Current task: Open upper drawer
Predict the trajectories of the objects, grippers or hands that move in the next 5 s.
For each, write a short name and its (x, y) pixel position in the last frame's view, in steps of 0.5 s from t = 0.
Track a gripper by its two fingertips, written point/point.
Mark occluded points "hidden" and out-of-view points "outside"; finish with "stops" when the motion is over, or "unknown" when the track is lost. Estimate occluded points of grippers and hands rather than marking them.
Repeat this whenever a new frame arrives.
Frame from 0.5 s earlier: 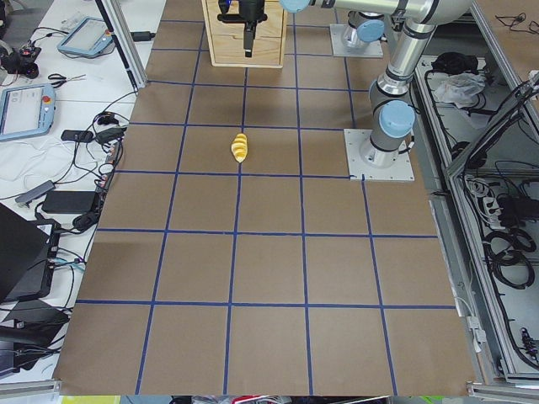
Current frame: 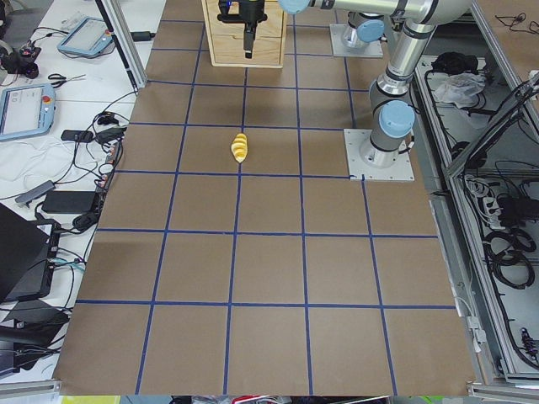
black gripper: (248, 58)/(248, 51) (248, 59)/(248, 52) (248, 60)/(248, 53) (245, 60)/(246, 53) (240, 60)/(240, 54) (236, 55)/(236, 50) (240, 47)/(240, 43) (244, 40)/(244, 36) (245, 41)/(245, 37) (245, 42)/(245, 38) (244, 47)/(244, 43)

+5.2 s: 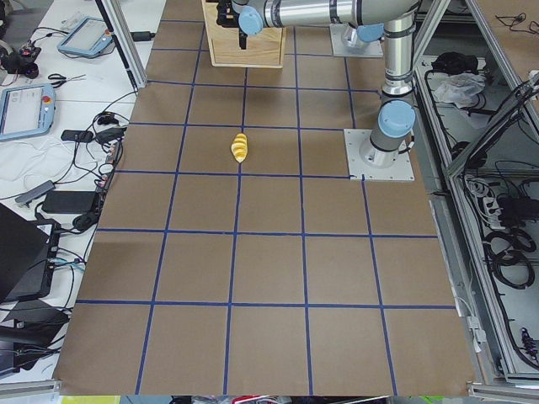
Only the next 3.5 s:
wooden drawer with black handle: (244, 16) (245, 18) (245, 21) (244, 24) (244, 27) (244, 30) stops
black gripper: (243, 49)/(243, 45) (245, 50)/(244, 46) (243, 52)/(243, 48) (241, 55)/(241, 51) (239, 58)/(239, 53) (237, 60)/(237, 56) (236, 63)/(235, 59) (238, 68)/(236, 63)

